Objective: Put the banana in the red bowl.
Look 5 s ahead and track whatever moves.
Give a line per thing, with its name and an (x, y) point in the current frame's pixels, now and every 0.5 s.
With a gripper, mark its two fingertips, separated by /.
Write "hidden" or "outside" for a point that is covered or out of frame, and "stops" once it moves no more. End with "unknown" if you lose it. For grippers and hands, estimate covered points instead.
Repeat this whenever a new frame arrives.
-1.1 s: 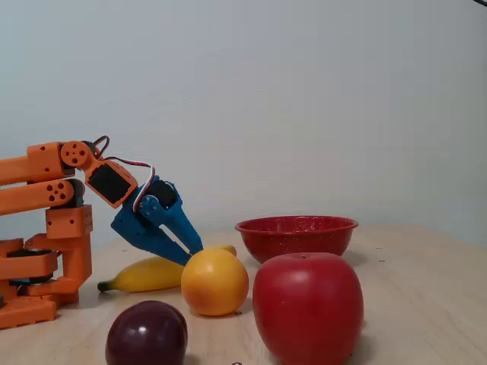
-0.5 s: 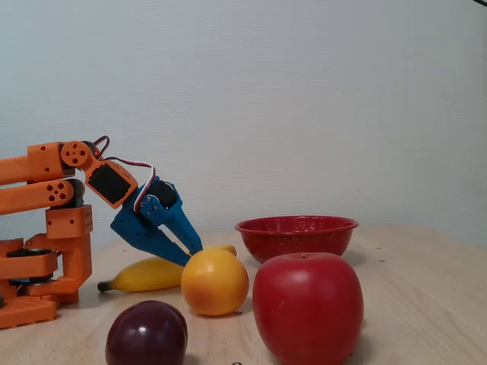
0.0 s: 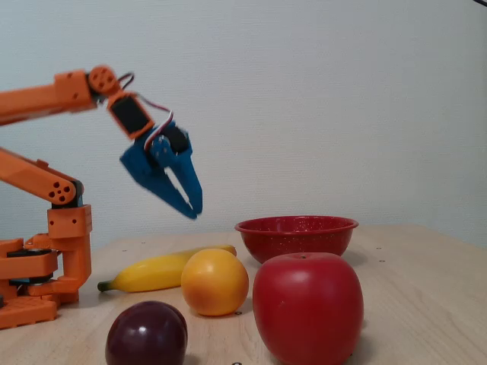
yellow banana: (166, 271) (166, 271) (167, 271) (168, 271) (168, 266) (166, 241) (163, 217) (195, 172) (241, 174) (284, 199) (283, 209)
blue robot gripper: (194, 218)/(199, 212) (177, 216)/(185, 215) (177, 235)/(197, 235) (178, 253)/(208, 255) (178, 264)/(216, 268) (178, 244)/(207, 250) (179, 223)/(197, 232) (205, 172)/(233, 174) (243, 176)/(274, 171) (277, 215)/(305, 202) (277, 218)/(297, 205)

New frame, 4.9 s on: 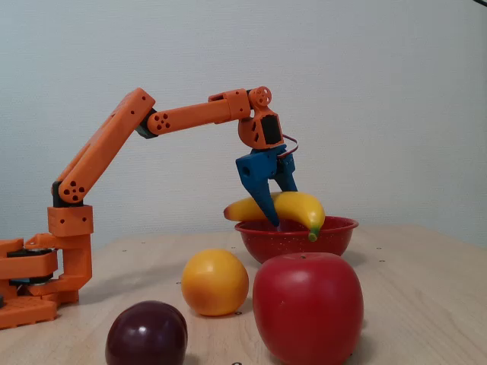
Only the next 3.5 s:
yellow banana: (283, 208) (285, 213) (287, 218) (288, 221) (288, 221) (286, 221) stops
blue robot gripper: (278, 226)/(300, 213) (272, 184)/(287, 174) (267, 143)/(275, 135) (237, 167)/(243, 160) (192, 235)/(197, 228) (176, 265)/(181, 259) (180, 270)/(186, 264) (183, 275)/(189, 268)

